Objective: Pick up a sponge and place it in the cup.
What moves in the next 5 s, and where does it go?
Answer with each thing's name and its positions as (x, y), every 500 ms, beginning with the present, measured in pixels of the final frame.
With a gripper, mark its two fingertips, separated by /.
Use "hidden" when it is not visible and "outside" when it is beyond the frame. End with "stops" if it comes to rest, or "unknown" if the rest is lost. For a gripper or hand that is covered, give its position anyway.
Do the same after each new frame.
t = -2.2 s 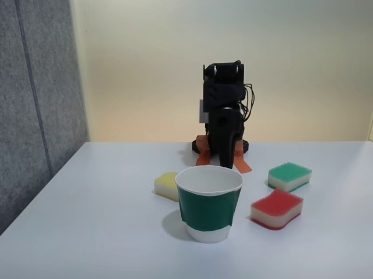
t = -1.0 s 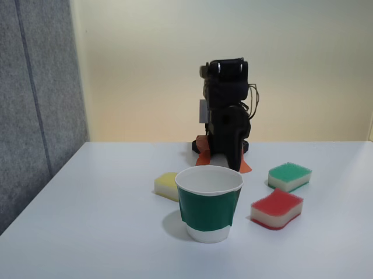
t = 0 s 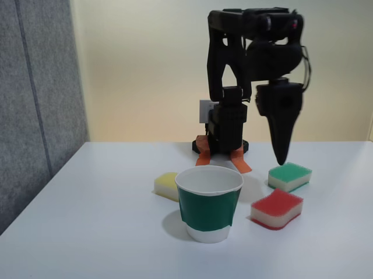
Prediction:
red and white sponge: (277, 209) (277, 209) (277, 209) (277, 209) (277, 209) (277, 209) (276, 209) (274, 209) (285, 214) (306, 162) (266, 128)
black robot gripper: (282, 165)/(280, 163) (298, 179)/(295, 177) (295, 180)/(290, 177) (294, 200)/(267, 191) (308, 197)/(258, 180) (308, 206)/(257, 184) (301, 215)/(259, 193) (290, 221)/(261, 200) (291, 223)/(279, 210) (313, 171)/(302, 162) (271, 138)/(263, 132)

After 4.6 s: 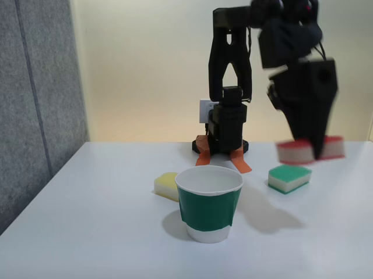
red and white sponge: (310, 149) (255, 123) (214, 142) (208, 149) (209, 177) (209, 197) stops
black robot gripper: (318, 159)/(307, 151) (259, 133)/(252, 127) (214, 150)/(214, 143) (209, 160)/(210, 152) (218, 162)/(216, 148) (225, 158)/(220, 142) (226, 145)/(222, 135) (233, 158)/(230, 151) (233, 171)/(231, 167) (230, 173)/(228, 170) (227, 173)/(226, 171)

